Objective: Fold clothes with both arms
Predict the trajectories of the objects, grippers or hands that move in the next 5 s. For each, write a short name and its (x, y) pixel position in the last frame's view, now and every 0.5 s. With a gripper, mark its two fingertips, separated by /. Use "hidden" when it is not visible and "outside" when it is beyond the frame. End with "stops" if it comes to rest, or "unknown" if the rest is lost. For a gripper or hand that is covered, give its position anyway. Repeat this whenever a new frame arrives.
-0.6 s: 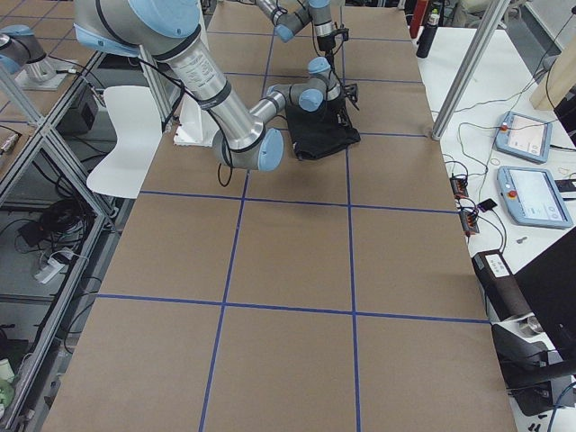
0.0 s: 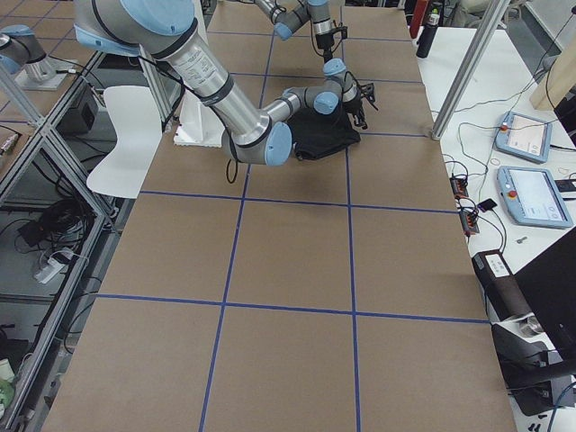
robot's left gripper: (331, 71)/(330, 77) (331, 71)/(330, 77) (331, 70)/(331, 76) (334, 61)/(332, 67) (340, 37)/(335, 46) (341, 6)/(334, 16) outside/(326, 4) outside/(316, 1) outside outside outside
robot's right gripper: (365, 128)/(365, 128) (368, 126)/(368, 130) (367, 121)/(368, 134) (364, 138)/(366, 152) (356, 170)/(362, 189) (344, 209)/(354, 230) (318, 249)/(326, 276) (314, 257)/(321, 285) (312, 259)/(319, 287) stops

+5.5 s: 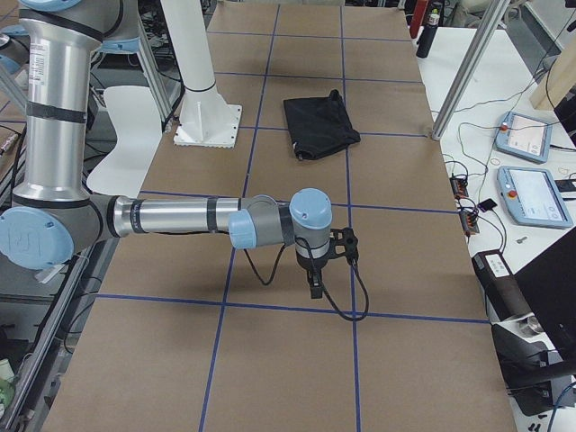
robot's right gripper: (311, 263)/(315, 293) (302, 265)/(305, 296) (295, 264)/(295, 295) (295, 261)/(295, 292) stops

